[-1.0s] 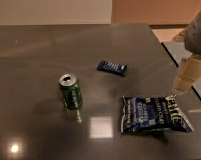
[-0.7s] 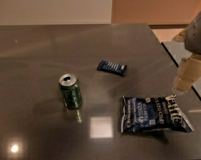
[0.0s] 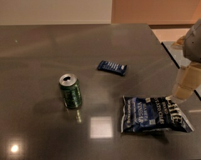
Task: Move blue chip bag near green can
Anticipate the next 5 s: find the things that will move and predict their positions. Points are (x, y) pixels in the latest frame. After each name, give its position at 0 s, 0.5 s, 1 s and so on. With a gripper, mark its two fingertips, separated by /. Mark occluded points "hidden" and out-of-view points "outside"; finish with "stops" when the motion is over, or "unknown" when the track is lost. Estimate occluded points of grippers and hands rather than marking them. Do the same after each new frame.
blue chip bag: (154, 114) (154, 114) (154, 114) (154, 114) (154, 114) (153, 115) (152, 117) (144, 108) (134, 100) (124, 98) (116, 96)
robot gripper: (171, 47)/(175, 102) (167, 60)/(176, 116) (163, 69)/(174, 126) (160, 78)/(173, 136) (157, 83)/(171, 141) (156, 92)/(164, 133) (155, 99)/(158, 123) (149, 96)/(151, 111) (139, 89)/(140, 101) (129, 88)/(131, 99) (122, 85)/(124, 96)

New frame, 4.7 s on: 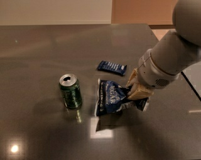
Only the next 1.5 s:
blue chip bag: (120, 98) (114, 95) (111, 93) (114, 100)
robot gripper: (126, 87)/(128, 98) (120, 84)/(122, 95) (117, 83)/(118, 95) (115, 71)/(122, 112)

